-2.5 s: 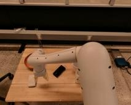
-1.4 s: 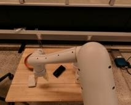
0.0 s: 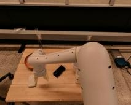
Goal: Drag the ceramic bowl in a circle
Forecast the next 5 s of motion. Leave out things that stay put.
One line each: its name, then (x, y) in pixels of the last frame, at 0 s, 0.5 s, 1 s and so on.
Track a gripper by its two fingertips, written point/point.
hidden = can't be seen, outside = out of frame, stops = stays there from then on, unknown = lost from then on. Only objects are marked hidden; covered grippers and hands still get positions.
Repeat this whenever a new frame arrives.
orange ceramic bowl: (34, 61) (34, 61) (34, 61) (34, 61) (34, 61) (34, 61) (34, 61) (35, 61) (36, 63) (39, 66) (38, 69)
gray rectangular block: (32, 81) (32, 81) (32, 81) (32, 81) (32, 81) (32, 81) (32, 81) (32, 81) (32, 81) (32, 82) (30, 85)
robot's right gripper: (47, 81)/(34, 83) (48, 77)/(35, 78) (50, 66)/(38, 67) (46, 61)/(34, 62) (44, 60)/(33, 61) (45, 61)/(34, 62) (45, 62)/(34, 63) (44, 64)/(37, 64) (44, 64)/(43, 64) (48, 66)/(47, 66) (46, 70)/(45, 71)

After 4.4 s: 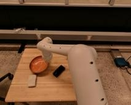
orange ceramic bowl: (39, 65) (38, 70) (37, 67) (36, 64) (38, 63) (45, 62) (45, 67) (40, 72) (32, 72) (29, 67) (33, 66)
gray rectangular block: (32, 81) (30, 85) (29, 87) (28, 89) (27, 90) stops
robot's right gripper: (48, 65)/(46, 65) (47, 70)/(46, 70) (39, 70)/(38, 71) (40, 64)/(38, 65) (46, 61)/(44, 61) (53, 63)/(51, 63) (54, 68)/(53, 68) (48, 70)/(47, 71) (40, 68)/(38, 69) (37, 63)/(36, 64) (41, 60)/(40, 61)

